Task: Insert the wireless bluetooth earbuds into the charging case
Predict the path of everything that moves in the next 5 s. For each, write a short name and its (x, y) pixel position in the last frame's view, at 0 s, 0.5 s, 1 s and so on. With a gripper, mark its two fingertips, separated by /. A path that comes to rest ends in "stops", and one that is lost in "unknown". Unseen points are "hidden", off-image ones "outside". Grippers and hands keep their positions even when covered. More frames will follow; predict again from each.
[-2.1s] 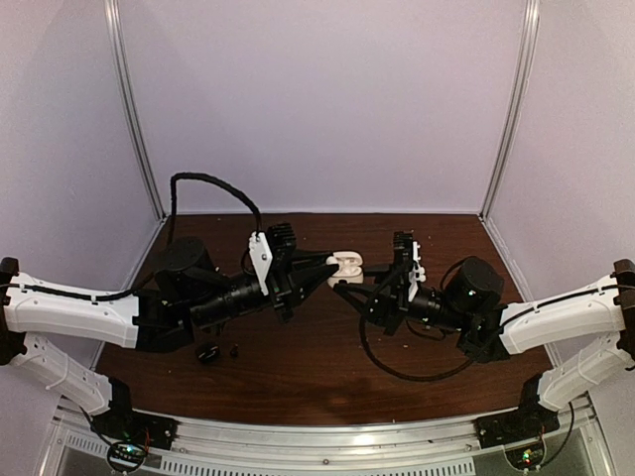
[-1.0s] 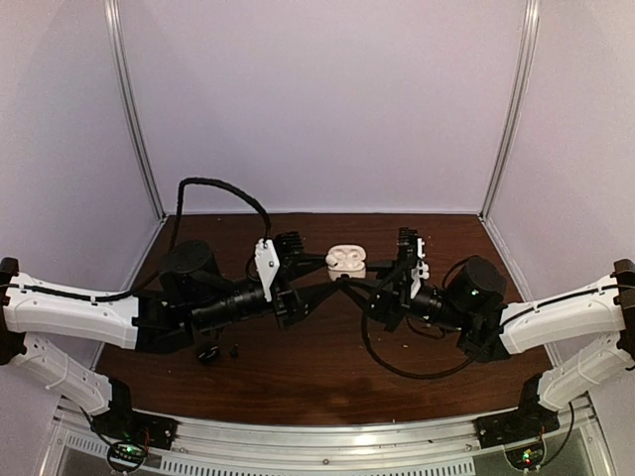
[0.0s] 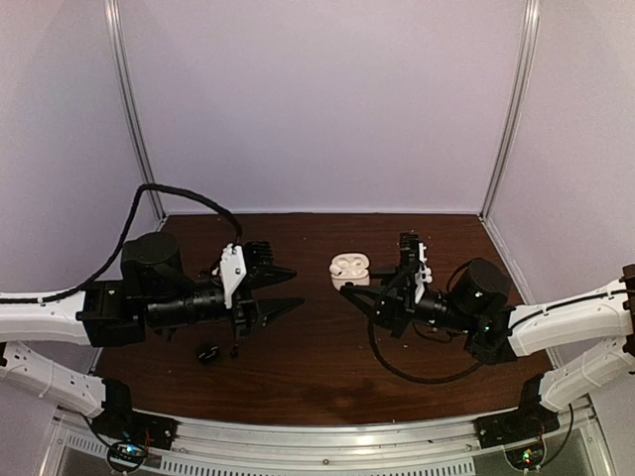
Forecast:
white charging case: (349, 272) (343, 283) (341, 288) (341, 292) (343, 293) (355, 294) (363, 298) (364, 303) (363, 305) (365, 301) (370, 291)
white earbud: (336, 270) (329, 281) (328, 287) (329, 291) (334, 294) (347, 297) (354, 302) (355, 307) (355, 309) (357, 304) (361, 293)
left gripper: (297, 274)/(305, 300) (309, 268)/(315, 289) (317, 273)/(321, 289) (323, 281)/(327, 293) (326, 284)/(329, 296) (322, 279)/(325, 296) (330, 276)/(338, 303) (337, 281)/(348, 308) (338, 279)/(349, 306) (322, 267)/(334, 291) (259, 234)/(267, 241)
right gripper: (356, 275)/(340, 289) (352, 285)/(336, 299) (350, 290)/(334, 305) (349, 293)/(333, 309) (351, 294)/(335, 311) (363, 295)/(347, 312) (369, 298)/(353, 315) (371, 303)/(354, 320) (370, 306)/(354, 322) (372, 302)/(356, 317) (376, 293)/(361, 308)

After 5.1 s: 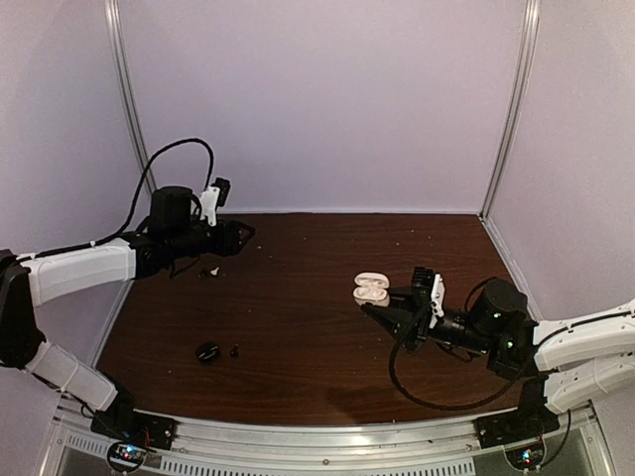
white charging case: (371, 290) (360, 286) (355, 291) (353, 293) (353, 292) (356, 290) (366, 307) (370, 329) (377, 327) (385, 324) (390, 321)
white earbud: (362, 292) (352, 289) (347, 295) (345, 297) (344, 297) (348, 294) (358, 311) (362, 335) (368, 333) (376, 328) (381, 325)
white earbud: (214, 272) (214, 272) (214, 272) (214, 272) hidden hidden (314, 319) (313, 345) (313, 351) stops
left gripper: (248, 229)/(255, 232) (222, 232)/(228, 237) (219, 253)/(225, 260) (213, 267)/(222, 269) (211, 273)/(218, 274) (231, 275)/(237, 277) (297, 305)/(294, 310) (317, 341)/(312, 346) (315, 347)/(310, 355) (286, 344)/(296, 362) (299, 344)/(307, 362)
right gripper: (377, 292)/(362, 306) (367, 288)/(351, 303) (363, 291)/(348, 310) (361, 292)/(346, 311) (361, 292)/(348, 311) (364, 290)/(350, 310) (373, 304)/(361, 325) (379, 325)/(373, 348) (385, 324)/(373, 346) (393, 323)/(377, 342) (397, 320)/(381, 339)

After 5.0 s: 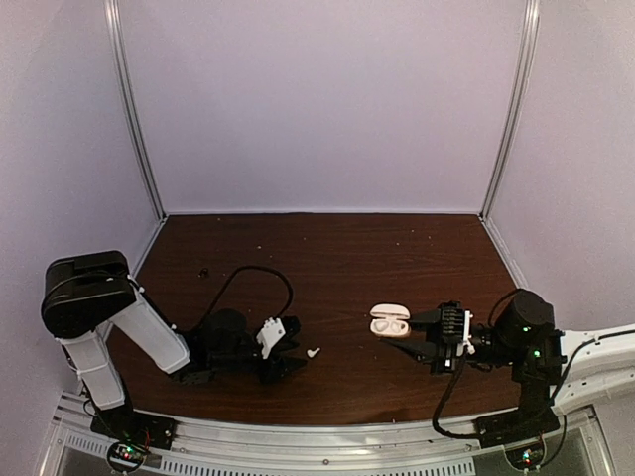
white charging case: (390, 321) (390, 319) (391, 317) (390, 317) (380, 323) (362, 341) (352, 346) (345, 341) (344, 336) (345, 331) (346, 327)
white earbud: (381, 325) (381, 323) (382, 321) (381, 321) (371, 326) (353, 345) (343, 351) (338, 348) hidden hidden hidden
white earbud: (313, 352) (313, 352) (313, 351) (312, 347) (305, 336) (300, 320) (311, 351) (335, 344) (345, 331) (350, 328) (354, 324)
left gripper: (299, 344)/(307, 362) (307, 349)/(311, 362) (312, 348)/(315, 357) (313, 344)/(315, 352) (307, 334)/(308, 342) (300, 318)/(301, 328) (313, 347)/(312, 358) (337, 340)/(337, 350) (347, 327)/(346, 338) (353, 323)/(352, 335) (357, 319)/(356, 330)
right gripper: (397, 320)/(381, 339) (397, 319)/(381, 337) (398, 317)/(381, 335) (397, 318)/(380, 335) (387, 323)/(371, 339) (370, 340)/(356, 356) (360, 344)/(348, 362) (353, 340)/(342, 358) (353, 335)/(342, 354) (353, 330)/(340, 348) (353, 326)/(338, 344)

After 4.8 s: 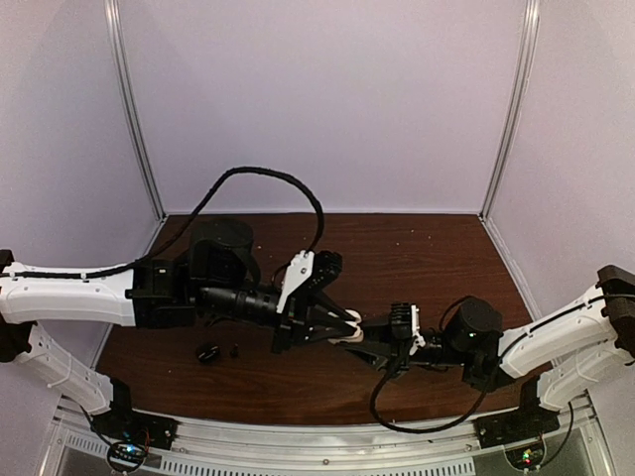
white charging case: (345, 328) (346, 325) (348, 322) (350, 321) (352, 320) (353, 320) (353, 324) (353, 331) (353, 335) (354, 321) (360, 285)
left gripper: (356, 319)/(355, 330) (359, 317)/(358, 329) (360, 315)/(360, 328) (357, 314)/(358, 329) (355, 312)/(355, 335) (348, 300)/(348, 330) (337, 285)/(341, 318) (346, 306)/(346, 333) (349, 318)/(349, 343) (337, 294)/(347, 332) (301, 248)/(328, 288)
right gripper: (353, 327)/(338, 345) (354, 324)/(338, 343) (356, 322)/(340, 340) (357, 321)/(342, 339) (359, 321)/(343, 339) (360, 321)/(345, 339) (361, 324)/(347, 343) (361, 330)/(347, 350) (361, 331)/(346, 352) (362, 317)/(346, 336) (369, 283)/(352, 296)

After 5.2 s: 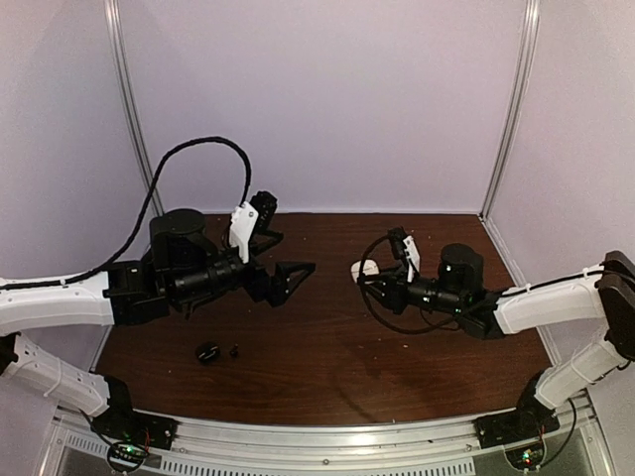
white charging case: (364, 271) (387, 277) (394, 277) stops
left gripper: (283, 236)/(316, 267) (260, 233)/(297, 249) (256, 248)/(292, 262) (248, 263)/(281, 267) (224, 313)/(247, 322) (209, 335)/(224, 351) (203, 353)/(231, 353) (201, 355)/(233, 351) (204, 354)/(234, 350) (212, 350)/(236, 350) (239, 319)/(257, 319)
right gripper: (372, 270)/(357, 281) (392, 271)/(380, 285) (398, 271)/(385, 286) (400, 271)/(392, 282) (397, 253)/(387, 260) (366, 221)/(350, 224) (356, 187)/(331, 188) (361, 187)/(335, 185) (378, 203)/(353, 202) (411, 221)/(390, 222) (400, 257)/(379, 283)

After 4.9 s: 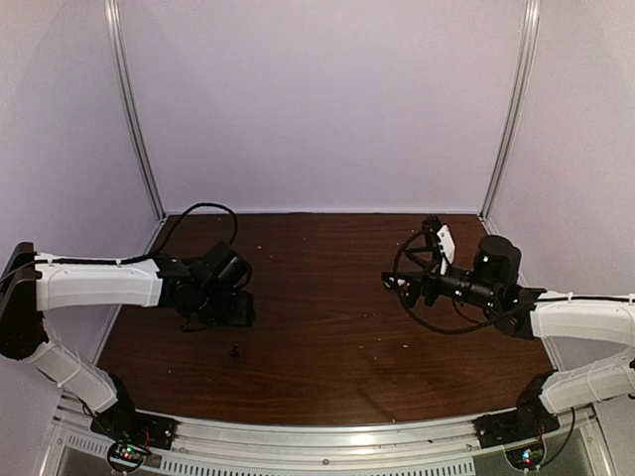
black charging case: hidden (287, 314) (312, 342) (319, 349) (319, 355) (319, 356) (323, 350) (337, 309) (344, 306) stops
left gripper: (232, 320)/(253, 318) (294, 310)/(283, 321) (321, 338)/(307, 349) (328, 345)/(314, 355) (328, 351)/(313, 360) (328, 351)/(313, 360) (324, 316)/(314, 323) (294, 273)/(299, 312) (319, 278)/(323, 319) (328, 273)/(334, 305) (330, 268)/(338, 296)
right gripper: (405, 252)/(382, 277) (367, 292)/(354, 334) (335, 316)/(332, 360) (323, 338)/(322, 371) (316, 349)/(320, 365) (315, 352)/(318, 364) (317, 346)/(320, 356) (337, 305)/(334, 320) (345, 302)/(341, 317) (349, 305)/(346, 321) (351, 307)/(348, 322)

